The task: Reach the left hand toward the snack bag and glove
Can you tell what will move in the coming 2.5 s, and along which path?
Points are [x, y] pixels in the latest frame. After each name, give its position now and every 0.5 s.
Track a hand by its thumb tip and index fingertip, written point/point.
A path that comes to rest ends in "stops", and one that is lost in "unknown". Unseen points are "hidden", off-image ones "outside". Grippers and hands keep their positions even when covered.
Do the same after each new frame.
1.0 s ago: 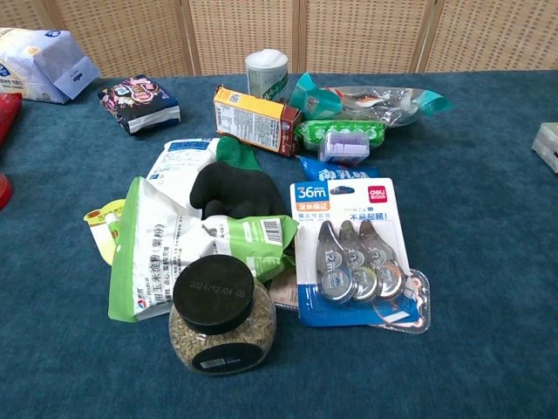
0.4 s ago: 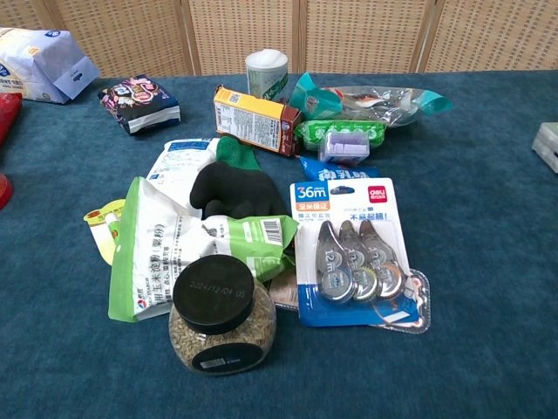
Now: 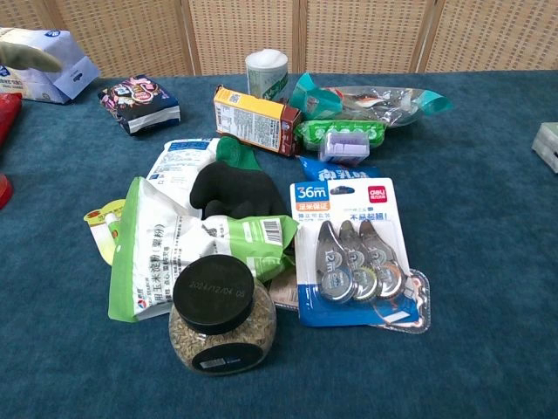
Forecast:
white packet with blue label: [183, 179] [183, 179] [183, 179] [184, 178] [197, 170] [159, 107]
yellow blister card with green tube: [116, 237] [116, 237] [116, 237] [120, 237] [154, 223] [154, 223]
left robot hand: [0, 147]/[61, 67] [114, 198]/[173, 114] [125, 218]/[192, 134] [133, 220]/[199, 160] [166, 196]/[208, 152] [144, 116]/[146, 89]

